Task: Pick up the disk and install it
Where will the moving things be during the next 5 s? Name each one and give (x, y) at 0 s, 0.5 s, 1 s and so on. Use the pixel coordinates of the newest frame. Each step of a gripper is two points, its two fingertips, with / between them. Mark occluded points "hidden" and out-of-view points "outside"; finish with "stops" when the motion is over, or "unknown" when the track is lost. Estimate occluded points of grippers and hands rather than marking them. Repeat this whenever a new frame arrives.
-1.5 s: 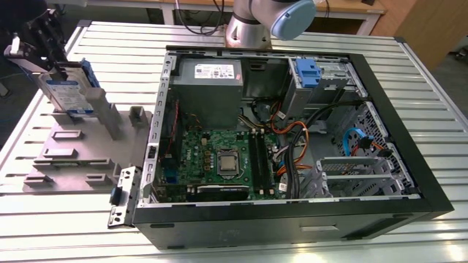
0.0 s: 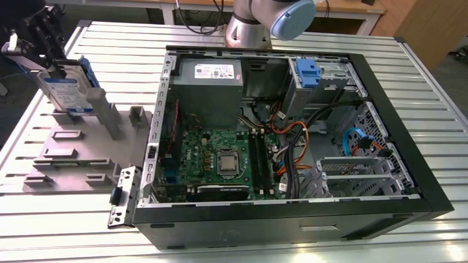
hard disk in blue caddy: (69, 88) (68, 88) (68, 87) (67, 86) (67, 86) (67, 85) (66, 85) (66, 84) (65, 82) (64, 81) (64, 79)
gripper: (69, 81)/(65, 90) (69, 80)/(64, 89) (68, 79)/(63, 88) (67, 77)/(63, 87) (67, 77)/(62, 86) (67, 77)/(62, 86) (67, 77)/(62, 86) (66, 76)/(61, 85) (65, 73)/(60, 82) (63, 71)/(58, 80) (62, 69)/(57, 78)

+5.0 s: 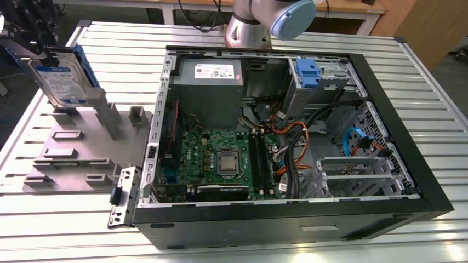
gripper: (62, 69)/(57, 78) (62, 69)/(57, 78) (61, 67)/(56, 77) (61, 67)/(56, 76) (61, 67)/(56, 76) (60, 66)/(55, 75) (60, 66)/(55, 75) (60, 65)/(55, 74) (59, 64)/(54, 73) (58, 62)/(53, 71) (57, 61)/(52, 70)

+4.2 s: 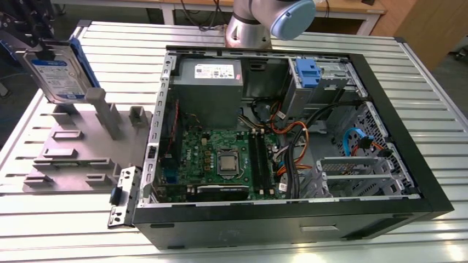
hard disk in blue caddy: (61, 73) (60, 71) (59, 70) (59, 69) (58, 68) (57, 67) (56, 66) stops
gripper: (59, 63)/(54, 72) (58, 61)/(52, 71) (57, 60)/(51, 69) (56, 58)/(51, 68) (55, 56)/(49, 66) (54, 56)/(49, 65) (54, 55)/(48, 64) (53, 54)/(48, 63) stops

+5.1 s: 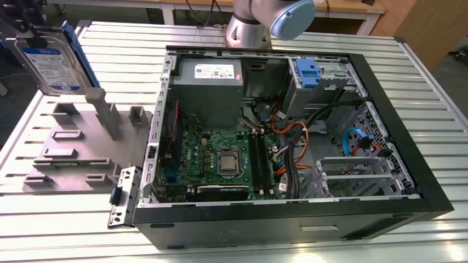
hard disk in blue caddy: (55, 63) (55, 63) (54, 62) (54, 61) (53, 60) (53, 59) (53, 58) (52, 57) (50, 55) (49, 52) (48, 50)
gripper: (51, 51)/(46, 61) (51, 51)/(46, 60) (51, 50)/(45, 60) (50, 50)/(45, 59) (49, 48)/(44, 57) (48, 47)/(43, 56) (48, 46)/(43, 56) (48, 46)/(42, 55) (46, 43)/(40, 52) (45, 41)/(39, 50) (43, 38)/(37, 47)

